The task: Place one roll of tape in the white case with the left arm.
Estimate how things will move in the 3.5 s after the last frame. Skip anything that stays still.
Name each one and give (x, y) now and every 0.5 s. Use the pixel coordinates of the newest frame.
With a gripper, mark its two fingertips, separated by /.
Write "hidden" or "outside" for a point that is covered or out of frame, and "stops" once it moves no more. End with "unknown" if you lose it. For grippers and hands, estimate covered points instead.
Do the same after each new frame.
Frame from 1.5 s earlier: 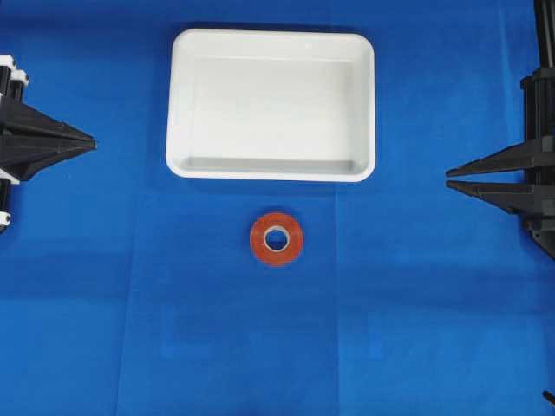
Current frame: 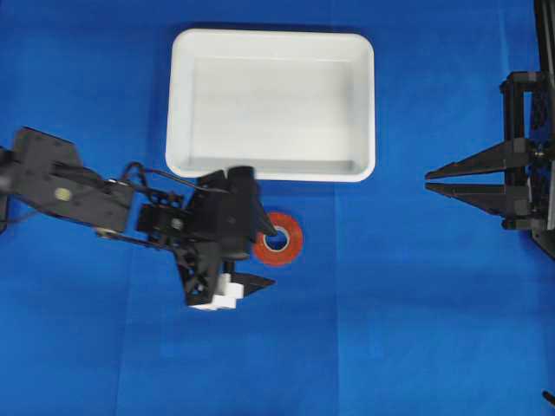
orange-red tape roll: (277, 239) (277, 239) (277, 239) (277, 239) (267, 149) (263, 115) stops
robot's left gripper: (275, 226)/(272, 288) (279, 231)/(279, 287) (273, 247)/(273, 265) (274, 231)/(273, 251) (275, 120)/(276, 139) (269, 120)/(270, 138) (264, 100)/(270, 144) (234, 103)/(237, 154)

